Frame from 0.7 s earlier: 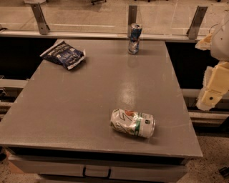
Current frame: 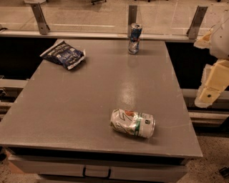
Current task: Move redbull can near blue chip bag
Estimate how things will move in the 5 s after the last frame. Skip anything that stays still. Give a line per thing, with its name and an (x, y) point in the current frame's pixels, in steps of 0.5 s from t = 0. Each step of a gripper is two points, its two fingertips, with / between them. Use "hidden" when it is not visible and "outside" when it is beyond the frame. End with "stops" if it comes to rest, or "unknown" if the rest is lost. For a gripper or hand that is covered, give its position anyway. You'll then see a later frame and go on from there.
blue and silver Red Bull can: (135, 39) (135, 39) (135, 39) (135, 39) (135, 39) (135, 39) (135, 39) (136, 38) (138, 38) (138, 33) (137, 31)
robot gripper: (200, 104)/(196, 44) (181, 85)/(185, 33) (161, 65)/(174, 22) (158, 65)/(172, 22) (146, 58)/(164, 24) (134, 51)/(155, 25) (126, 45)/(145, 26) (124, 42)/(140, 29) (128, 39)/(137, 32) (129, 35)/(136, 30) (127, 33)/(134, 28)

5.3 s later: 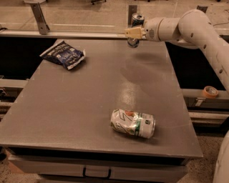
blue and silver Red Bull can: (136, 31) (123, 35) (105, 40) (96, 47) (89, 52) (87, 53) stops
robot gripper: (126, 33)/(133, 28) (114, 37)/(120, 32) (96, 43)/(102, 36) (85, 51)/(93, 42) (79, 56)/(86, 47) (77, 58)/(84, 48) (76, 59)/(83, 47) (75, 66)/(86, 41) (82, 65)/(92, 39) (97, 53)/(112, 28) outside

